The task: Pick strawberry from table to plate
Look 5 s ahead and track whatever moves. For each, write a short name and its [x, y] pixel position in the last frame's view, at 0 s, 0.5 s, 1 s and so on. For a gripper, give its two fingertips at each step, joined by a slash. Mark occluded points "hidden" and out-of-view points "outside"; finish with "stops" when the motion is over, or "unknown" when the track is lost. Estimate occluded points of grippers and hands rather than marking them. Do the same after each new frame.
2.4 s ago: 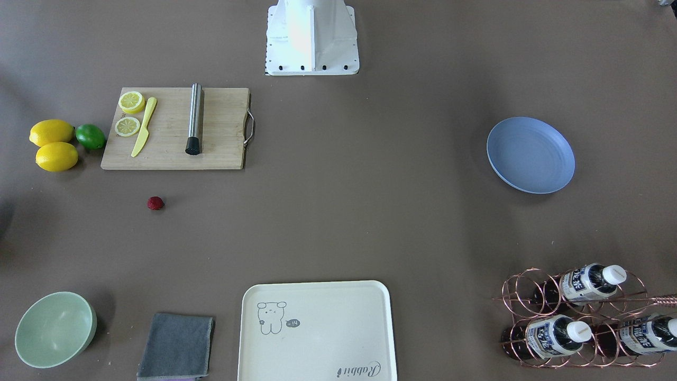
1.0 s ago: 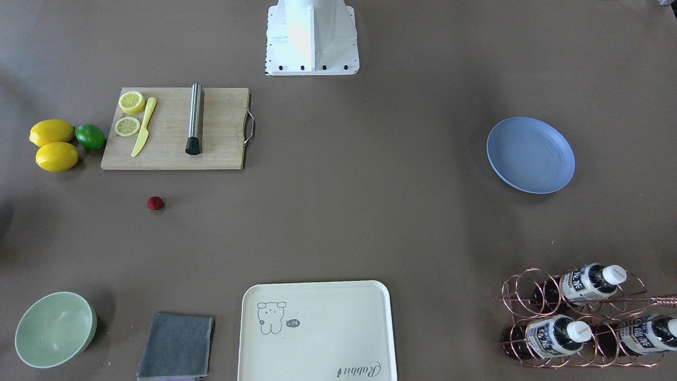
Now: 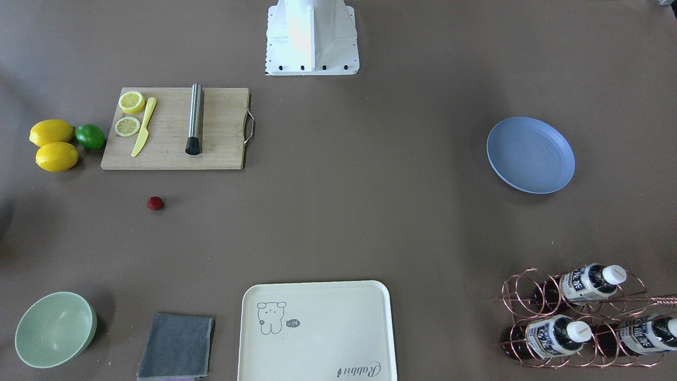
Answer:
blue plate: [530, 155] [530, 155] [530, 155] [530, 155] [530, 155] [530, 155] [529, 155] [524, 156] [499, 172] [443, 182] [374, 188]
robot's left gripper: outside outside outside/[652, 164] [626, 187]/[593, 174] [590, 182]/[561, 170] [579, 179]/[563, 171] [573, 177]/[559, 170] [565, 172]/[563, 171] [545, 180]/[544, 180] [497, 202]/[496, 201] [411, 206]/[410, 205]
robot's right gripper: outside outside outside [29, 185]/outside [33, 185]/outside stops

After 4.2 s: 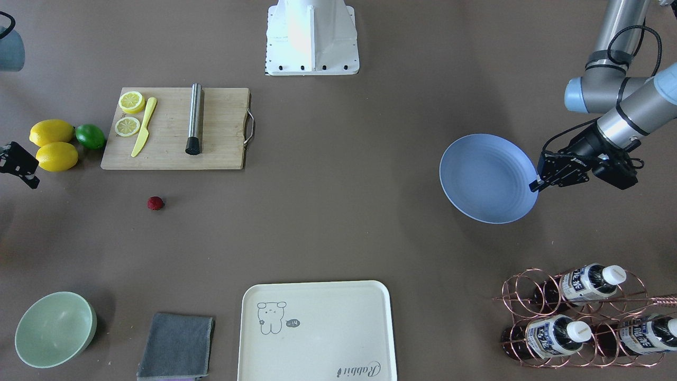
blue plate: [489, 178] [420, 184] [351, 190] [323, 192] stops
red strawberry: [156, 203] [156, 203] [156, 203] [156, 203] [156, 203] [156, 203] [156, 203] [156, 203] [159, 204] [164, 205] [179, 203]
robot's left gripper: [533, 189]/[531, 189] [471, 206]/[469, 206] [390, 203]/[388, 203] [365, 197]/[364, 197] [390, 201]/[369, 194] [501, 205]/[468, 191] [598, 198]/[564, 182] [611, 195]/[576, 179] stops
robot's right gripper: [34, 185]/outside [36, 185]/outside [36, 185]/outside [42, 185]/outside [92, 192]/[49, 195] [145, 197]/[104, 199] [158, 201]/[119, 202] [170, 201]/[136, 201] [169, 202]/[141, 202] [165, 204]/[150, 204] [185, 207]/[171, 207]

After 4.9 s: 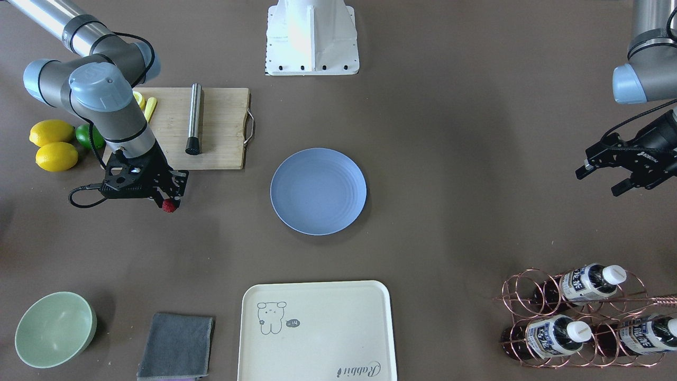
red strawberry: [168, 205] [218, 194] [268, 183] [302, 177] [318, 180] [320, 188] [320, 194] stops
robot's left gripper: [611, 193]/[577, 177] [613, 194]/[579, 178] [663, 193]/[625, 179] outside outside outside outside outside outside outside outside
robot's right gripper: [177, 206]/[163, 206] [227, 205]/[214, 204] [281, 187]/[268, 186] [310, 178]/[297, 177] [326, 182]/[314, 180] [327, 191]/[314, 189] [326, 197]/[313, 195] [324, 198]/[311, 196] [331, 200]/[296, 196] [277, 216]/[238, 212] [168, 231]/[122, 231]

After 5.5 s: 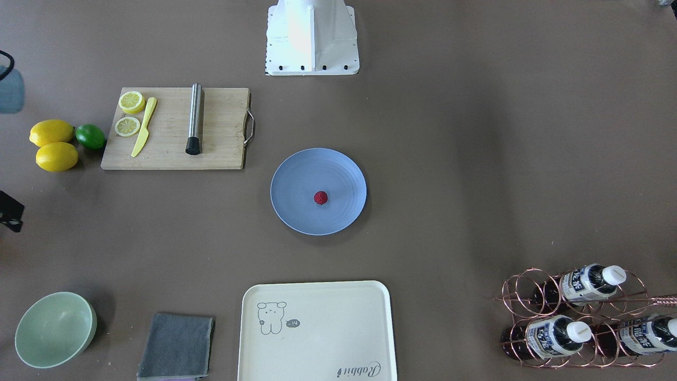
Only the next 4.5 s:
robot's right gripper: [21, 228]/outside outside outside outside outside outside outside stops

